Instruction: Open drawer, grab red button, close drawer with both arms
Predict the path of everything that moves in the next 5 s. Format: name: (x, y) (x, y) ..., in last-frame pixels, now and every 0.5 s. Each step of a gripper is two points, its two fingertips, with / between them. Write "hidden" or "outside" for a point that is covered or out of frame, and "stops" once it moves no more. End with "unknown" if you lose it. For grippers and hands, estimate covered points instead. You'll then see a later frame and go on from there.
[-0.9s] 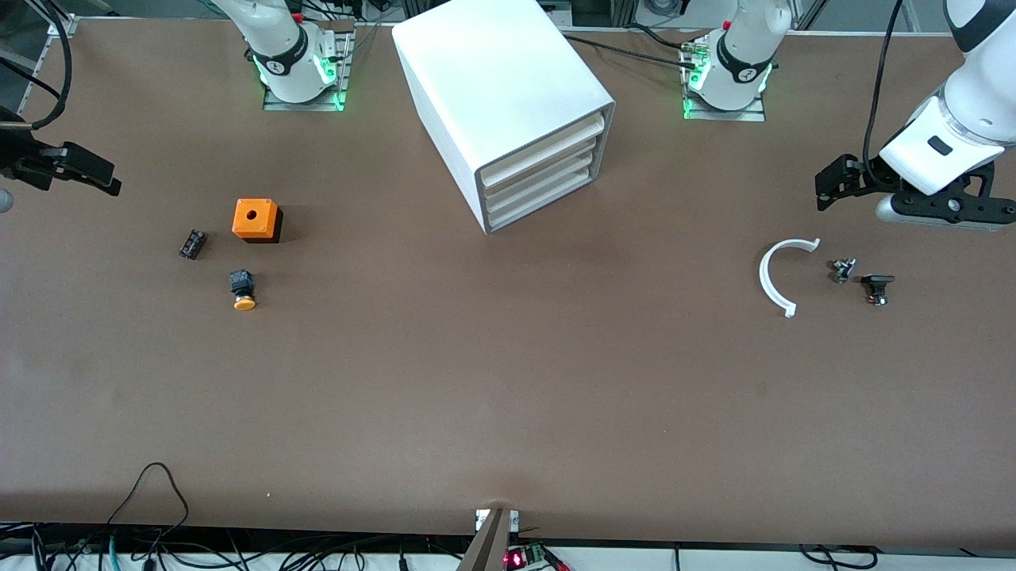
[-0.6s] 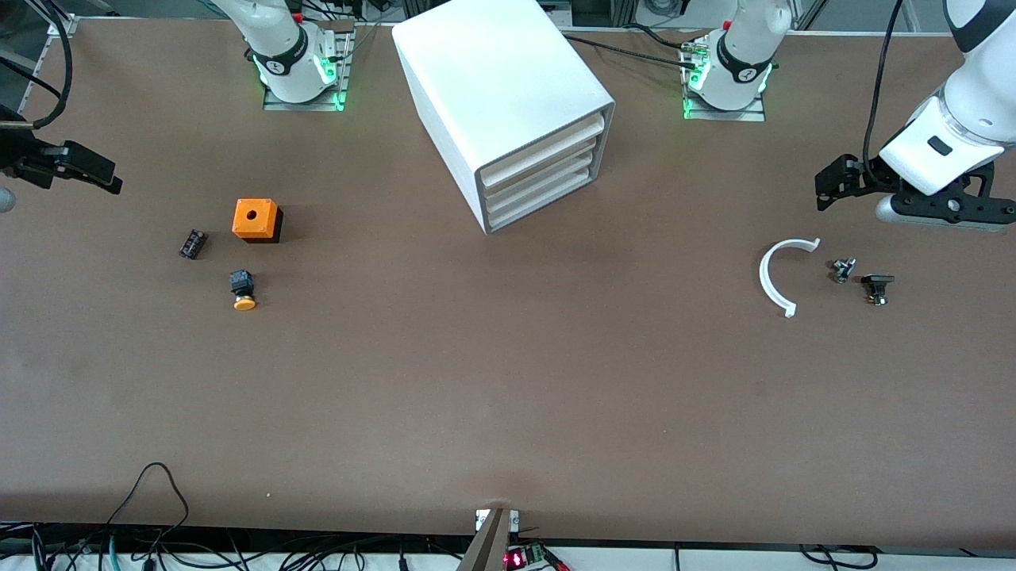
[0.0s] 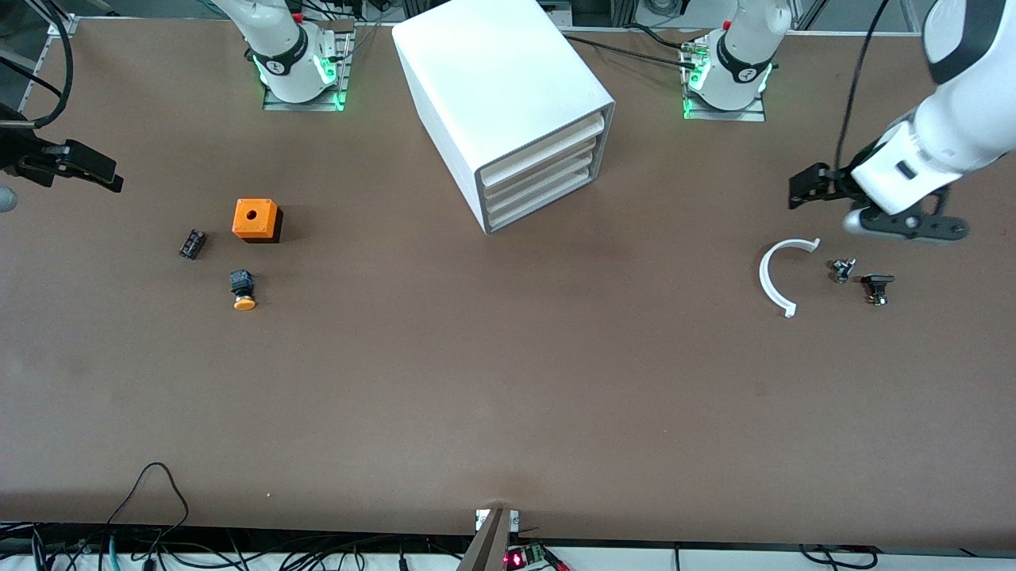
white drawer: (522, 133) (522, 133) (522, 133) (522, 133) (522, 133) (553, 171) (564, 190) stops
robot's left gripper: (790, 203)/(847, 210) (688, 198)/(722, 201) (621, 192)/(642, 197) (566, 167)/(582, 174) (553, 153)/(563, 159) (594, 198)/(598, 201) (628, 222)/(639, 231) (730, 234)/(767, 256) (832, 233)/(892, 255) (852, 214)/(915, 224) (851, 215)/(915, 224)
robot's right gripper: (53, 181)/(117, 186) (53, 180)/(117, 186) (53, 180)/(117, 186) (55, 181)/(119, 186) (56, 182)/(120, 187) (57, 182)/(120, 188) (131, 209)/(192, 205) (255, 245)/(308, 225) (425, 229)/(467, 193) (537, 229)/(561, 184) (555, 226)/(559, 181)

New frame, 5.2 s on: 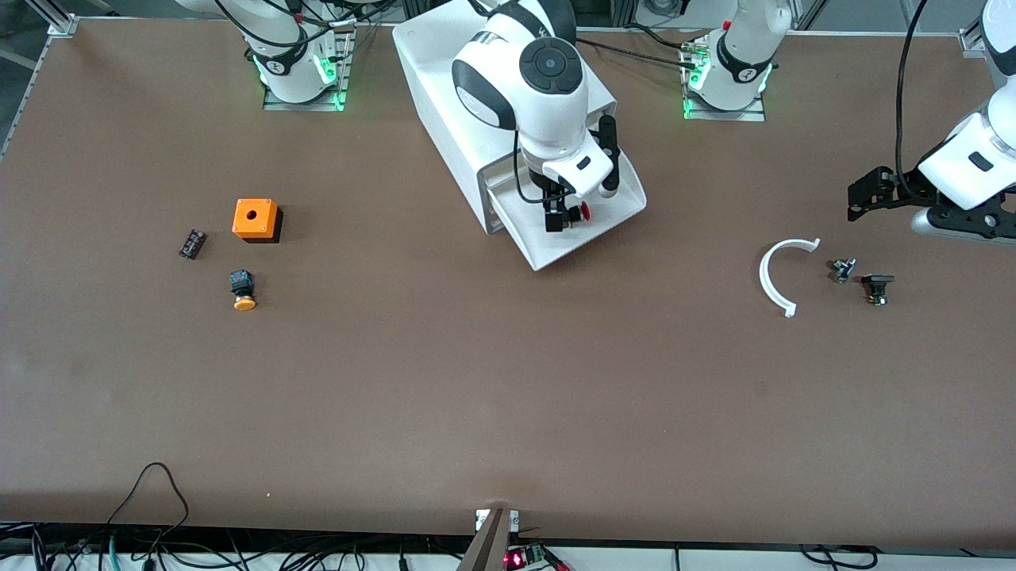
white drawer: (562, 192) (562, 192) (562, 192) (562, 192) (562, 192) (562, 192) (562, 192) (559, 188) (542, 164) (522, 133) (522, 133)
red button with black body: (568, 216) (568, 216) (568, 216) (568, 216) (570, 216) (557, 238) (487, 289) hidden hidden hidden hidden
robot's left gripper: (851, 216)/(915, 224) (852, 216)/(915, 224) (855, 216)/(918, 224) (853, 220)/(916, 228) (850, 224)/(913, 231) (831, 237)/(890, 240) (704, 275)/(748, 266) (618, 264)/(656, 250) (555, 201)/(593, 188) (549, 187)/(587, 176) (644, 259)/(688, 261)
robot's right gripper: (552, 228)/(551, 183) (557, 228)/(549, 186) (555, 232)/(548, 191) (556, 236)/(550, 204) (556, 230)/(552, 212) (558, 236)/(558, 217) (466, 306)/(482, 290) (362, 293)/(383, 290) (322, 279)/(342, 280) (304, 284)/(322, 285) (295, 285)/(322, 286)

